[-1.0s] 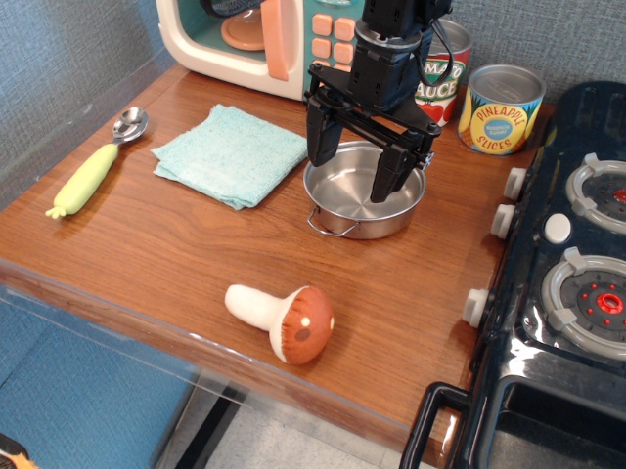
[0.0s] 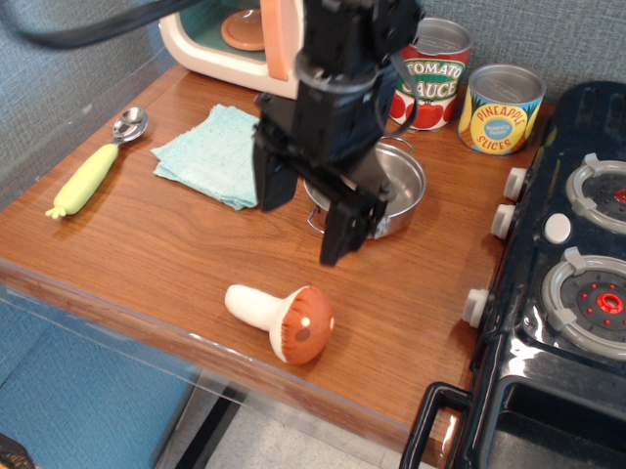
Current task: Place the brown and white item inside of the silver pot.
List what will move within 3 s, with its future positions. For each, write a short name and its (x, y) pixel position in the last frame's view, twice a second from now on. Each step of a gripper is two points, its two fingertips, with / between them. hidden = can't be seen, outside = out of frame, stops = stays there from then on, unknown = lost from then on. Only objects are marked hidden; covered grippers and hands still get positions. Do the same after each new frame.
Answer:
brown and white toy mushroom: (285, 320) (284, 321) (284, 321) (295, 314) (345, 277) (395, 183) (374, 187)
black robot gripper: (270, 206)/(330, 262) (269, 280)/(321, 335) (280, 325)/(320, 374) (297, 321)/(314, 342) (352, 269)/(364, 278) (401, 162)/(412, 170) (379, 139)/(391, 146)

